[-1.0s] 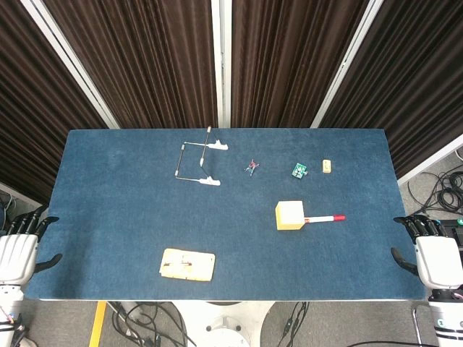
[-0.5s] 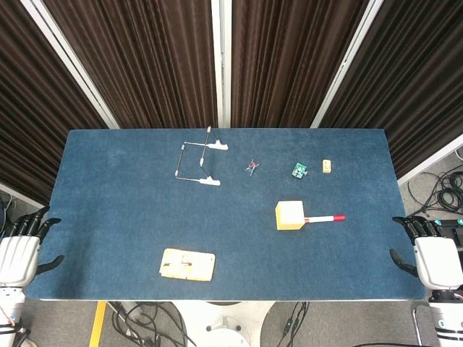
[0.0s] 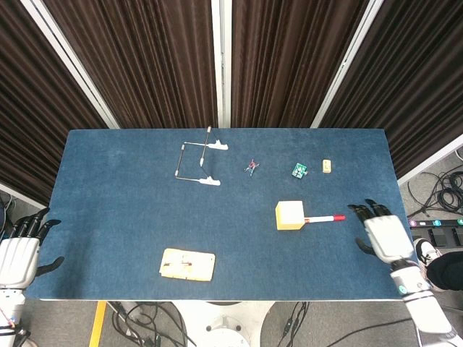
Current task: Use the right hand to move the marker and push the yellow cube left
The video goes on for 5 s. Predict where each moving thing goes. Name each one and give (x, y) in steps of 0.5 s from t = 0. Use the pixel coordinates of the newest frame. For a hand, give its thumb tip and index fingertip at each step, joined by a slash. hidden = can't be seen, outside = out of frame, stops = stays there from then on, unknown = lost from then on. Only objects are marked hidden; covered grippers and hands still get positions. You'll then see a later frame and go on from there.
yellow cube: (290, 215) (290, 215) (290, 215) (290, 215) (289, 215) (281, 215) (254, 220) (242, 226) (231, 229) (209, 229) (194, 226)
white marker with red cap: (323, 219) (323, 219) (323, 219) (324, 219) (323, 219) (315, 215) (287, 213) (278, 218) (266, 226) (243, 229) (236, 225)
left robot hand: (64, 258)/(61, 221) (63, 259)/(59, 222) (63, 260)/(59, 223) (63, 260)/(58, 224) (61, 261)/(58, 224) (61, 261)/(57, 224) (59, 262)/(55, 225) (57, 263)/(53, 227) stops
right robot hand: (357, 239)/(348, 206) (335, 228)/(326, 207) (330, 224)/(324, 207) (327, 223)/(323, 206) (327, 223)/(323, 206) (319, 218)/(314, 201) (292, 217)/(285, 199) (284, 221)/(276, 204) (272, 228)/(262, 212) (249, 231)/(239, 214) (242, 227)/(232, 210)

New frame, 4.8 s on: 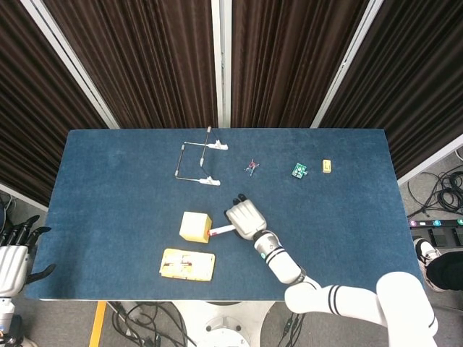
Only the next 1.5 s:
white marker with red cap: (229, 228) (245, 220) (272, 218) (272, 213)
right robot hand: (235, 230)/(225, 213) (252, 223)/(242, 205) (285, 228)/(273, 205) (344, 214)/(333, 187)

